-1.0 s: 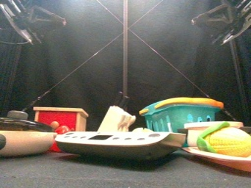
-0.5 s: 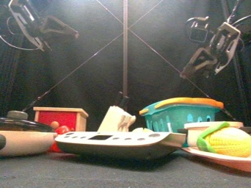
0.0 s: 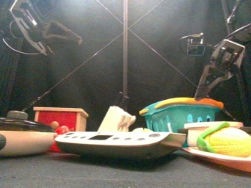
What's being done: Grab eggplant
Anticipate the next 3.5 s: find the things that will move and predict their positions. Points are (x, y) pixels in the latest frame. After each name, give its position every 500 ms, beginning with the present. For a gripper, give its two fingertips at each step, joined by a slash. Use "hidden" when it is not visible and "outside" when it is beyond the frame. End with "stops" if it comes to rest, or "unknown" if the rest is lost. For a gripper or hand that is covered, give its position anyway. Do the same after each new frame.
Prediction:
teal basket with orange handles: (181, 120) (179, 121) (176, 122) (174, 123) (173, 123) stops
right gripper: (195, 99)/(199, 100) (202, 117)/(205, 119) (203, 126)/(211, 128) (204, 133)/(214, 135) (202, 131)/(212, 133) (200, 130)/(209, 131) (196, 116)/(203, 118) (193, 98)/(197, 101)

